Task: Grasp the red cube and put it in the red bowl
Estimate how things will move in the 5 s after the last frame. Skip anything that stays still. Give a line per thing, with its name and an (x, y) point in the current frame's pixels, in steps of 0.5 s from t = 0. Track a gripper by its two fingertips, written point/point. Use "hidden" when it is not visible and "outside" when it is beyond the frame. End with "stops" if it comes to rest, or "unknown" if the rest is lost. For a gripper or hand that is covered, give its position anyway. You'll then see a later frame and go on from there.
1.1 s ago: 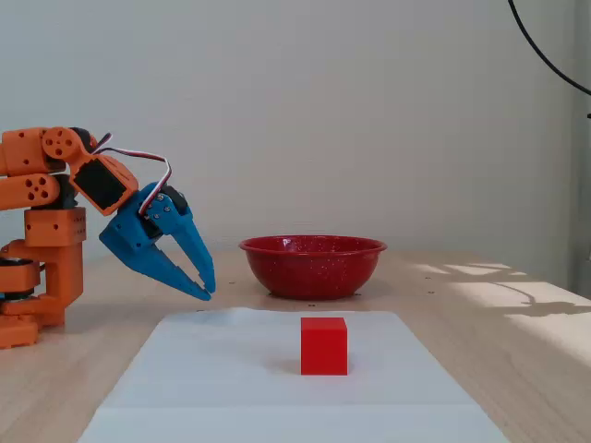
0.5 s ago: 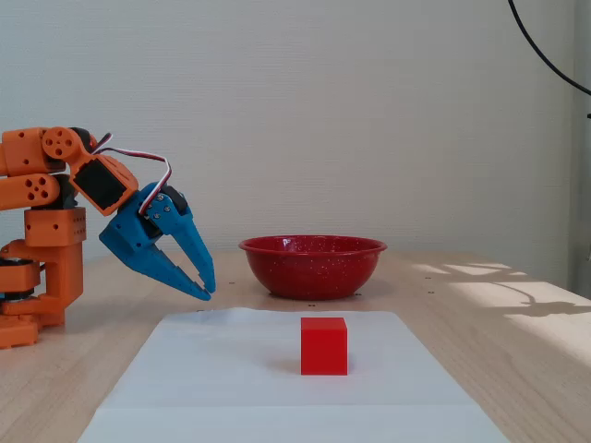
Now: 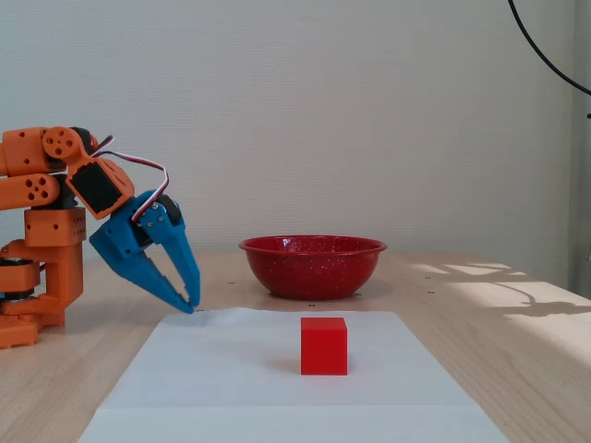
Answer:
red cube: (324, 346) (324, 346) (324, 346) (324, 346) (324, 346) (324, 346) (324, 346) (324, 346) (324, 346) (320, 346) (314, 313)
blue gripper: (191, 311)/(196, 305) (176, 269)/(183, 262) (200, 247)/(207, 242) (234, 243)/(256, 240) (266, 272)/(347, 267) (268, 311)/(388, 294) (272, 340)/(408, 318) (277, 352)/(397, 339) (282, 365)/(387, 359) (293, 361)/(347, 365) (285, 327)/(340, 332)

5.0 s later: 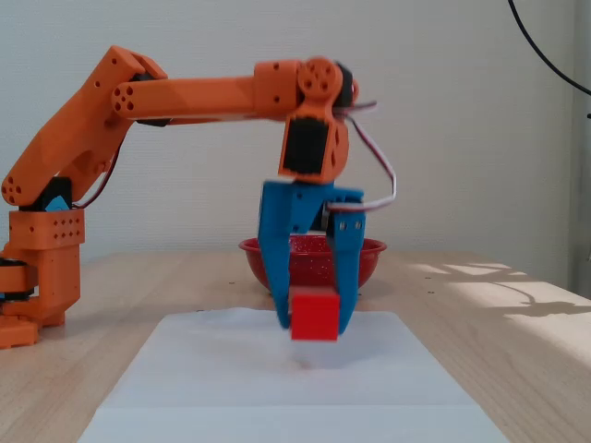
red cube: (314, 313) (339, 232) (317, 191) (303, 190) (307, 200) hidden hidden hidden hidden hidden hidden
blue gripper: (285, 327)/(340, 332) (315, 249)/(367, 246) (299, 210)/(340, 199) (288, 206)/(320, 193) (291, 217)/(320, 202) (287, 205)/(310, 194) (285, 174)/(292, 170) (275, 195)/(281, 189) (265, 215)/(269, 207) (255, 235)/(259, 227) (246, 256)/(249, 247)

